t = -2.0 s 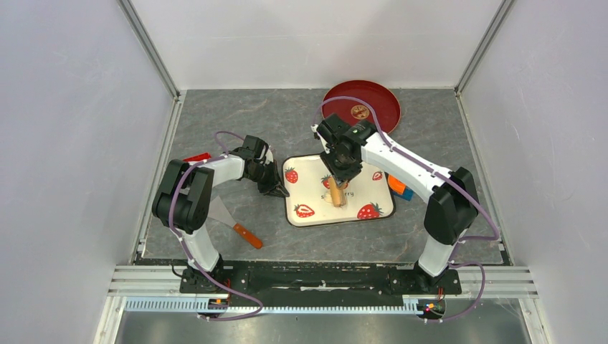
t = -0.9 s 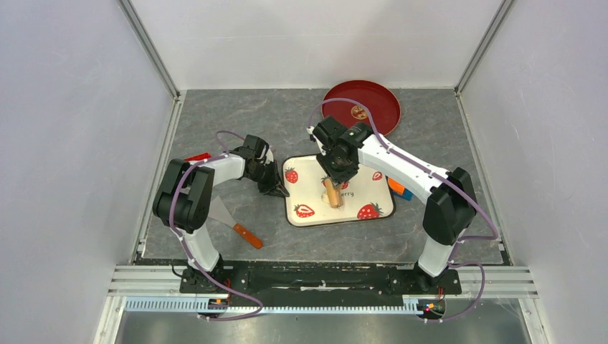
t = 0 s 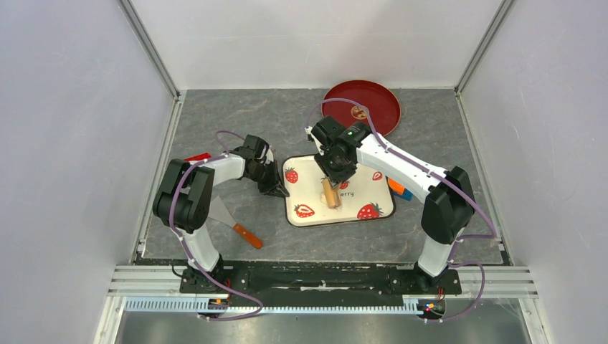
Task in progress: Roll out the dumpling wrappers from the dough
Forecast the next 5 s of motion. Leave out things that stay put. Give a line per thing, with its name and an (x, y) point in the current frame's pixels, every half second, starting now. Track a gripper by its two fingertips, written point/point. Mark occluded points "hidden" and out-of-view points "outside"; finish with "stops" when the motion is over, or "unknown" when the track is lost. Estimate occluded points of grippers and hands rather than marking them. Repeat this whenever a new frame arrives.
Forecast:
wooden dough roller: (333, 187) (331, 188) (330, 188) (329, 187) (331, 185) (335, 178) (338, 181) (341, 183) (344, 184) stops
robot's left gripper: (288, 196)/(288, 196) (288, 196)/(288, 196) (288, 196)/(288, 196) (288, 196)/(288, 196) (290, 196)/(290, 196) (290, 196)/(290, 196) (290, 195)/(290, 195) (289, 187)/(297, 186) (305, 186)/(312, 185) (319, 188)/(326, 187) (328, 193)/(331, 193)
robot's right gripper: (331, 189)/(338, 185) (329, 190)/(335, 186) (327, 189)/(333, 186) (329, 185)/(335, 182) (333, 180)/(340, 177) (338, 172)/(344, 170) (342, 175)/(349, 173) (344, 180)/(351, 178) (354, 184)/(361, 183) stops

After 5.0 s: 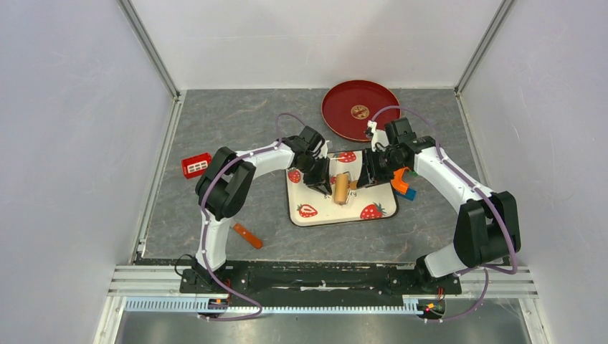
wooden dough roller: (349, 186) (347, 175) (350, 167) (350, 167) (345, 172) (342, 176) (341, 178) stops
robot's left gripper: (328, 193)/(330, 193) (326, 192)/(330, 192) (304, 181)/(313, 179) (277, 186)/(285, 182) (288, 190)/(291, 188) stops
robot's right gripper: (358, 185)/(364, 185) (358, 172)/(363, 173) (359, 163)/(365, 163) (356, 163)/(362, 163) (350, 169)/(356, 168) (349, 173)/(355, 172) (345, 175)/(352, 174) (346, 179)/(353, 177) stops

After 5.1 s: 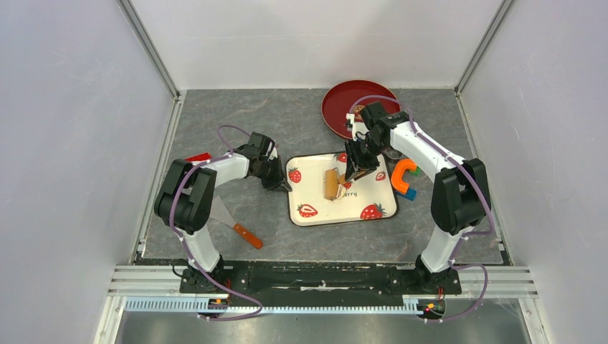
wooden dough roller: (339, 181) (338, 181) (336, 181) (334, 181) (328, 182) (322, 181) (327, 168) (333, 162) (333, 177) stops
piece of dough: (336, 191) (336, 191) (336, 191) (335, 191) (333, 192) (334, 193) (333, 194) (329, 194) (325, 193) stops
robot's right gripper: (347, 182)/(353, 181) (346, 182)/(352, 182) (344, 180)/(350, 180) (342, 179)/(348, 179) (333, 181)/(338, 180) (326, 179)/(331, 177) (334, 165)/(340, 163) (339, 157)/(345, 155) (336, 172)/(343, 170) (339, 179)/(345, 176) (343, 181)/(349, 179)

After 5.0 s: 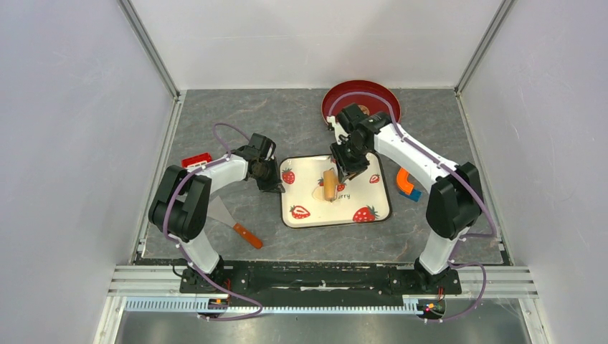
wooden dough roller: (335, 181) (337, 181) (339, 181) (340, 182) (343, 183) (347, 183) (354, 181) stops
piece of dough: (324, 193) (324, 193) (324, 193) (324, 193) (325, 193) (326, 193) (324, 193) (318, 193) (317, 193) (323, 196) (335, 199)
robot's left gripper: (281, 190)/(281, 190) (281, 190)/(281, 190) (281, 190)/(281, 190) (281, 190)/(281, 190) (281, 190)/(281, 190) (281, 190)/(281, 190) (281, 190)/(281, 190) (261, 188)/(274, 184) (273, 150)/(286, 151) (282, 159)/(289, 161) (288, 181)/(289, 181)
robot's right gripper: (342, 181)/(349, 179) (347, 183)/(354, 181) (349, 185)/(356, 183) (351, 184)/(359, 183) (355, 185)/(362, 184) (357, 185)/(364, 184) (369, 186)/(377, 184) (367, 174)/(374, 172) (364, 172)/(371, 170) stops

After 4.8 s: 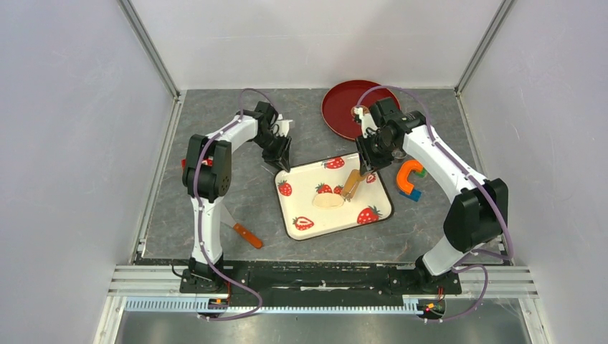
strawberry-patterned tray: (333, 196) (345, 193) (330, 191) (321, 186) (319, 184) (320, 189) stops
wooden dough roller: (356, 180) (354, 181) (352, 174) (347, 174) (345, 174) (341, 175) (336, 178) (332, 183) (330, 185) stops
piece of dough: (328, 201) (347, 197) (335, 194) (327, 188) (326, 187) (325, 191) stops
robot's left gripper: (284, 170)/(289, 171) (291, 196)/(291, 196) (282, 211)/(282, 211) (270, 207)/(278, 204) (283, 181)/(287, 179) (280, 195)/(280, 195) stops
robot's right gripper: (362, 173)/(369, 171) (360, 174)/(367, 172) (357, 169)/(363, 167) (352, 171)/(358, 168) (351, 170)/(358, 166) (347, 173)/(352, 168) (339, 173)/(345, 168) (335, 179)/(341, 174) (334, 182)/(340, 178) (333, 184)/(338, 179) (334, 187)/(340, 183)

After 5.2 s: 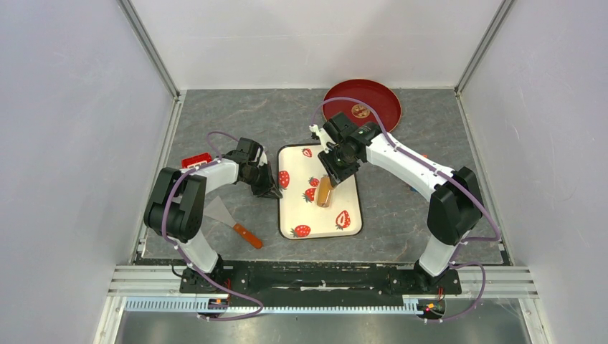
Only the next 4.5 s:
robot's right gripper: (334, 187)/(340, 183) (334, 187)/(340, 183) (333, 188)/(339, 184) (333, 188)/(339, 184) (334, 186)/(340, 182) (346, 182)/(352, 177) (330, 169)/(336, 164) (330, 183)/(336, 179) stops

